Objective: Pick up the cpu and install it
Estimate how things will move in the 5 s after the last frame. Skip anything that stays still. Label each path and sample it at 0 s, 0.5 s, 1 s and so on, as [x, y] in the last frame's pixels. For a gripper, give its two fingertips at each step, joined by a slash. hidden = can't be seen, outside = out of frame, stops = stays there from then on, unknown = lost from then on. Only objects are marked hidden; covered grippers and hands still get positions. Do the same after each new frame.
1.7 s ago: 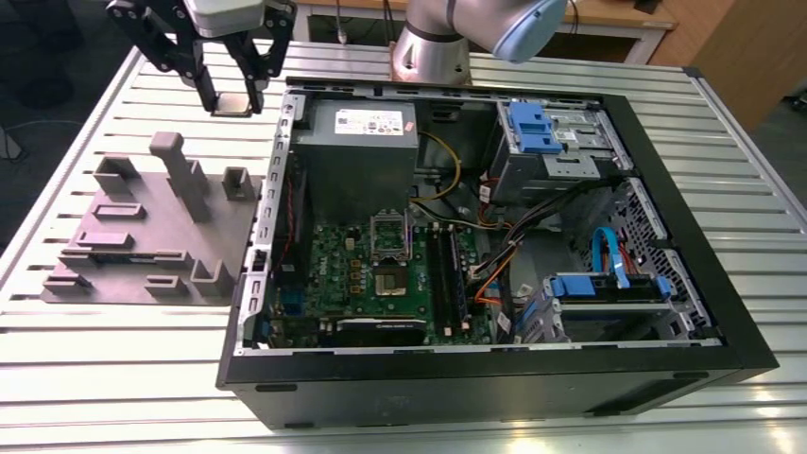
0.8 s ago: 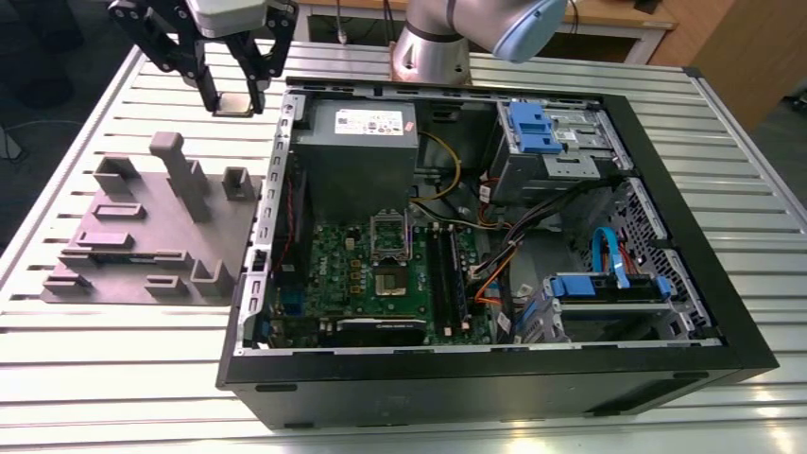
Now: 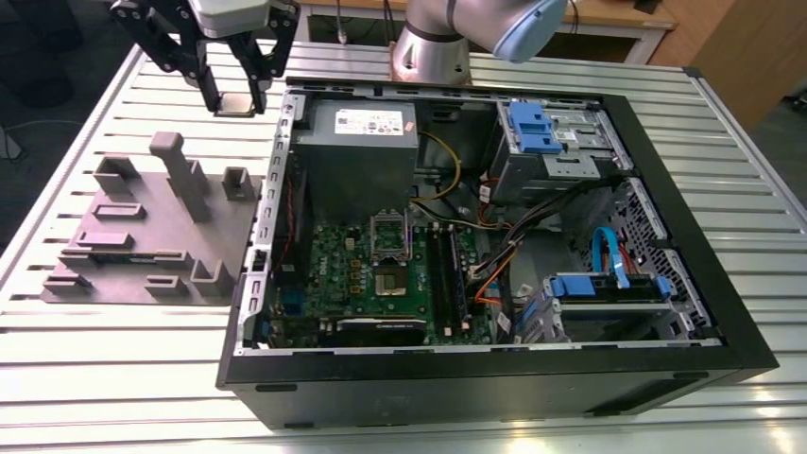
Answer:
square silver CPU chip: [236, 103] [237, 103] [238, 104] [239, 104] [241, 104] [243, 105] [245, 105] [252, 105] [261, 105] [266, 106] [266, 110]
gripper: [260, 114]/[220, 113] [262, 114]/[221, 113] [263, 114]/[222, 113] [264, 114]/[224, 113] [267, 114]/[226, 113] [267, 114]/[227, 113] [268, 115]/[228, 114] [275, 115]/[235, 114] [285, 115]/[246, 114] stops

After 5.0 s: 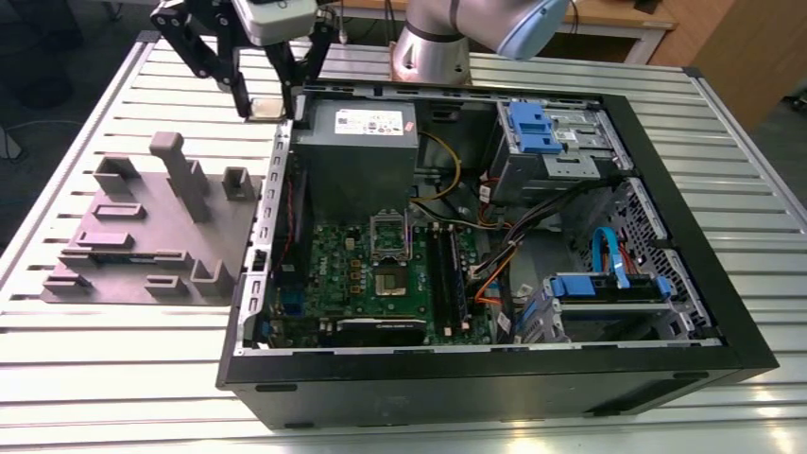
square silver CPU chip: [266, 110] [265, 116] [272, 119] [285, 120] [298, 122] [308, 123] [318, 123] [328, 124] [339, 124] [350, 125] [361, 126]
gripper: [290, 119]/[250, 118] [289, 126]/[249, 125] [294, 130]/[253, 129] [309, 130]/[268, 129] [321, 131]/[281, 130] [333, 131]/[293, 130] [342, 132]/[302, 131] [352, 132]/[312, 131] [362, 133]/[322, 132] [370, 133]/[331, 132] [381, 133]/[341, 132]

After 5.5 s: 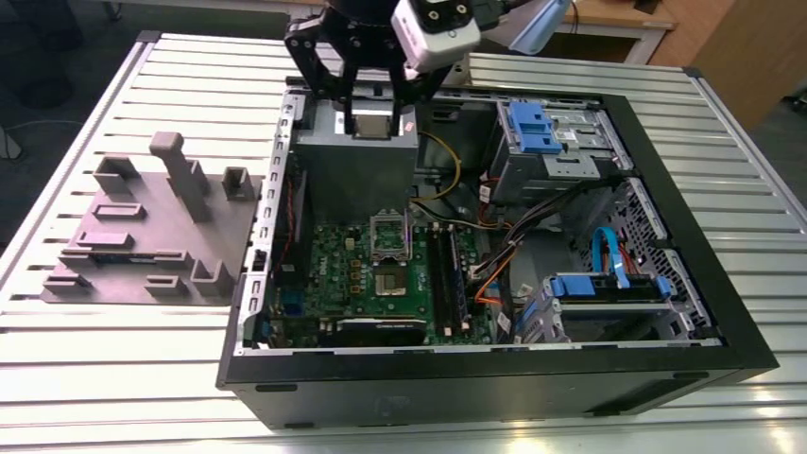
square silver CPU chip: [372, 126] [376, 127] [380, 128] [384, 129] [389, 130] [395, 131] [402, 132] [409, 133] [416, 134] stops
gripper: [393, 134]/[354, 133] [404, 134]/[365, 133] [407, 135]/[368, 134] [407, 136]/[368, 135] [407, 138]/[368, 137] [408, 138]/[369, 138] [418, 139]/[380, 138] [432, 139]/[394, 138] stops

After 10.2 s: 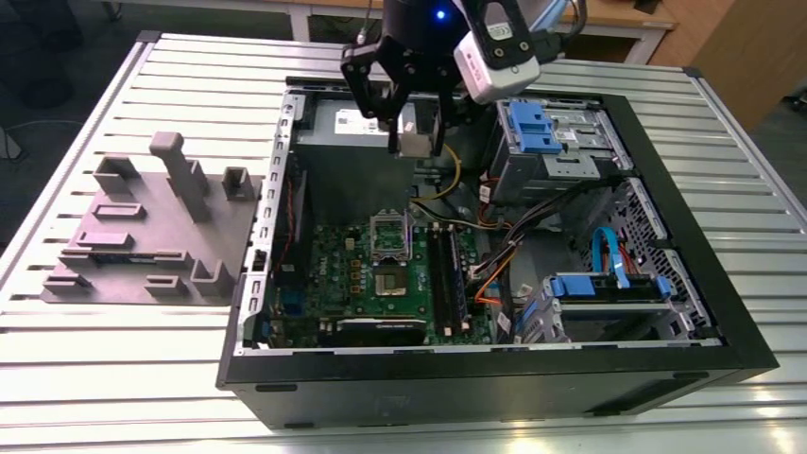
square silver CPU chip: [415, 146] [415, 149] [415, 151] [415, 153] [415, 155] [415, 156] [415, 156] [414, 157] stops
gripper: [436, 152]/[398, 151] [436, 155]/[398, 153] [436, 159]/[398, 157] [436, 161]/[398, 160] [436, 162]/[398, 160] [436, 162]/[398, 161] [436, 163]/[398, 161] [436, 164]/[398, 163] stops

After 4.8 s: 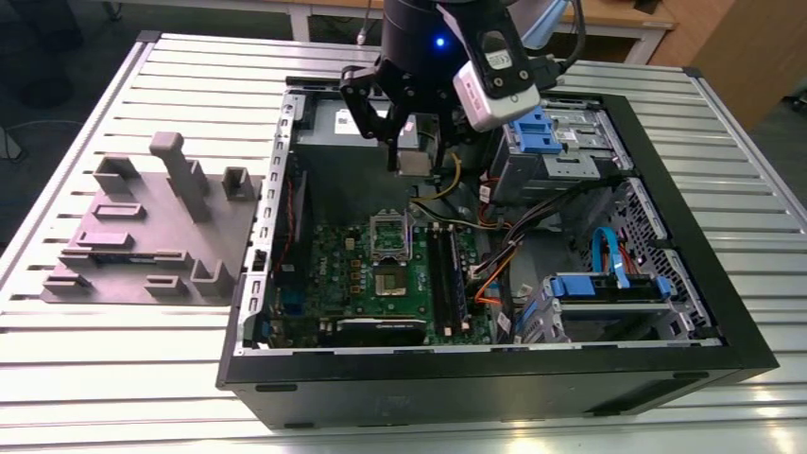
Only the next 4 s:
square silver CPU chip: [414, 163] [414, 163] [414, 163] [414, 164] [414, 166] [413, 169] [412, 173] [412, 178] [411, 180]
gripper: [436, 170]/[398, 169] [436, 170]/[398, 169] [436, 171]/[398, 169] [435, 172]/[398, 171] [435, 174]/[398, 173] [435, 177]/[398, 175] [435, 180]/[397, 179] [434, 184]/[397, 182] [433, 189]/[397, 188]

